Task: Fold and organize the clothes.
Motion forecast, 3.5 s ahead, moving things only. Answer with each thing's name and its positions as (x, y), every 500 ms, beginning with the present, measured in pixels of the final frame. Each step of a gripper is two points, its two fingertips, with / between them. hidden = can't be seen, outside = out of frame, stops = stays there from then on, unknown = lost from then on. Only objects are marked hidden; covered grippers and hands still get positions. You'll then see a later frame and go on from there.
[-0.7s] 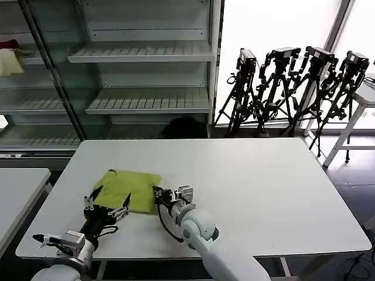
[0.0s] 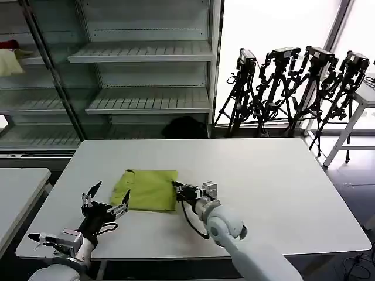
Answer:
folded green shorts: (145, 190) (168, 188) (190, 186) (193, 186) stops
robot's left gripper: (104, 182)/(129, 188) (105, 182)/(130, 188) (108, 183)/(133, 190) (115, 186)/(141, 192) (111, 203)/(139, 206) (109, 209)/(137, 211) (109, 211)/(137, 213) (106, 210)/(135, 212)
robot's right gripper: (170, 180)/(170, 180) (204, 174)/(205, 173) (223, 172)/(240, 167) (257, 178)/(279, 174) (269, 200)/(296, 198) (271, 207)/(300, 205) (277, 212)/(307, 211) (279, 214)/(308, 212)

